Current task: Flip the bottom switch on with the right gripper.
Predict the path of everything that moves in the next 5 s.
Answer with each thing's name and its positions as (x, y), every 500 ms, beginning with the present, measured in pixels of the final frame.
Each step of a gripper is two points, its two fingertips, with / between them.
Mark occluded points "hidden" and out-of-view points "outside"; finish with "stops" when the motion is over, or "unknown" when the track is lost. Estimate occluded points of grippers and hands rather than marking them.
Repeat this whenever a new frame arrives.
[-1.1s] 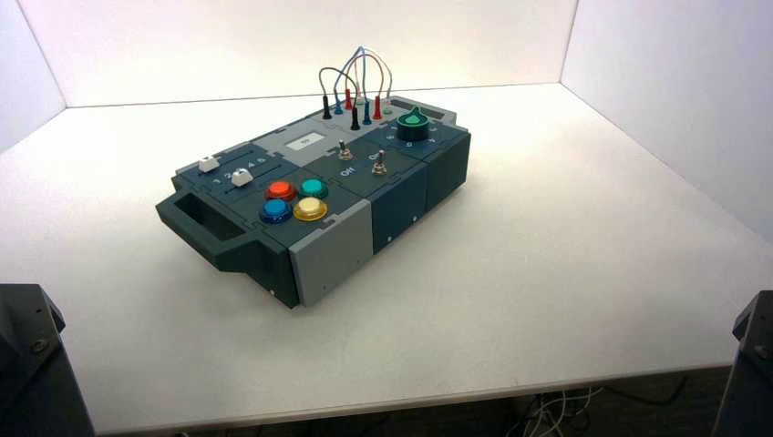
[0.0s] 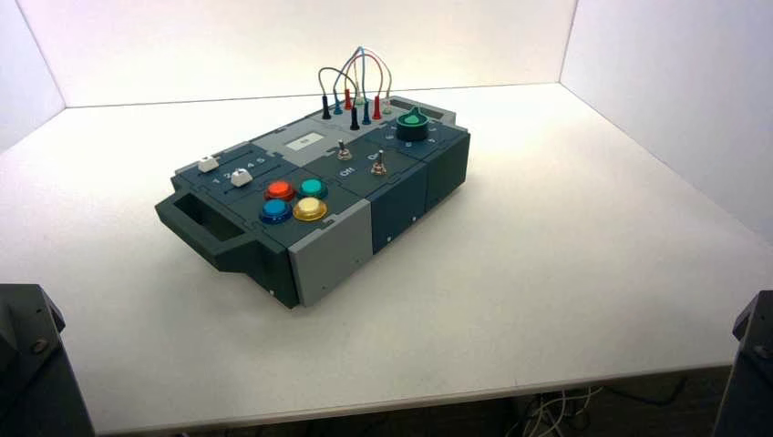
robot's left gripper: outside (134, 42)/(135, 42) (228, 96)/(228, 96) (277, 153)/(277, 153) (286, 152)/(287, 152) stops
robot's right gripper: outside outside outside outside (463, 17)/(463, 17) (419, 83)/(419, 83) (388, 128)/(389, 128) (386, 147)/(386, 147) (399, 146)/(399, 146) (392, 136)/(393, 136) (384, 142)/(384, 142)

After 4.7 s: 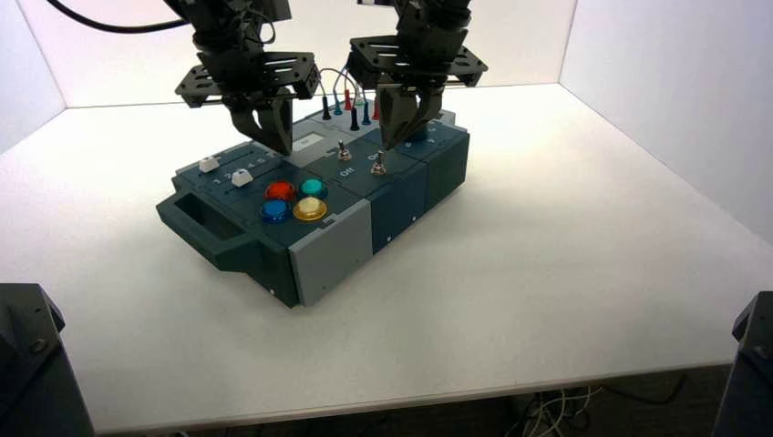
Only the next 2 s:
robot's right gripper: (387, 139)/(387, 139) (383, 142)/(383, 142) (385, 150)/(385, 150) (375, 149)/(375, 149) (374, 141)/(374, 141)

